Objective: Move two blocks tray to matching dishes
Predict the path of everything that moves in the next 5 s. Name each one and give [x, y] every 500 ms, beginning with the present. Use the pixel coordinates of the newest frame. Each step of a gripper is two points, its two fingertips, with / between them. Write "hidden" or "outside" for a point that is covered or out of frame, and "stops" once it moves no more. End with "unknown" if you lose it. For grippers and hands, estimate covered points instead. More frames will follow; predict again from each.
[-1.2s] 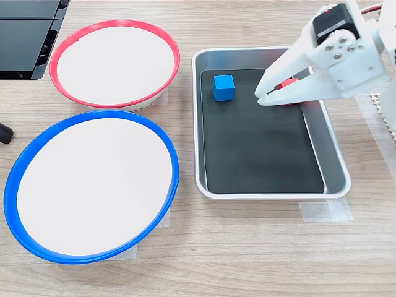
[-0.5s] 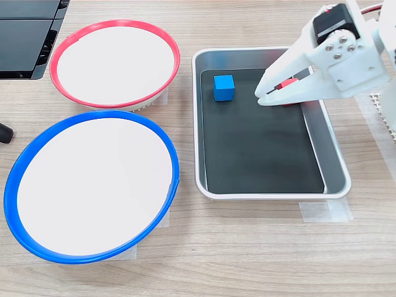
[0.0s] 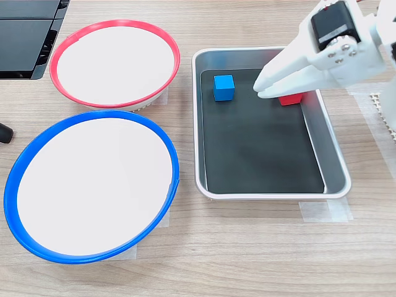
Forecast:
red block: [290, 92] [290, 92] [285, 88] [237, 69] [132, 63] [106, 70] stops
blue block: [224, 88] [224, 88] [226, 87] [226, 87] [226, 87] [225, 86] [223, 82] [200, 100] [145, 151] [101, 192] [101, 192]
gripper: [267, 81]/[266, 79] [291, 45]/[299, 65] [282, 76]/[291, 94] [230, 53]/[230, 60] [145, 57]/[140, 75] [211, 31]/[211, 32] [234, 69]/[239, 90] [224, 76]/[225, 82] [141, 118]/[139, 127] [116, 144]/[107, 163] [231, 60]/[231, 60]

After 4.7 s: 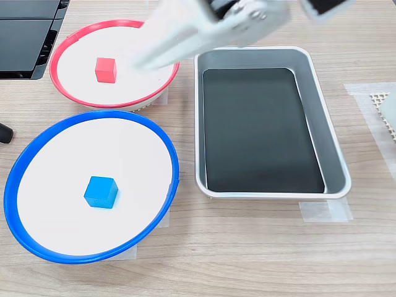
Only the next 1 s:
gripper: [136, 68]/[135, 68] [253, 79]/[253, 79] [269, 86]/[269, 86]

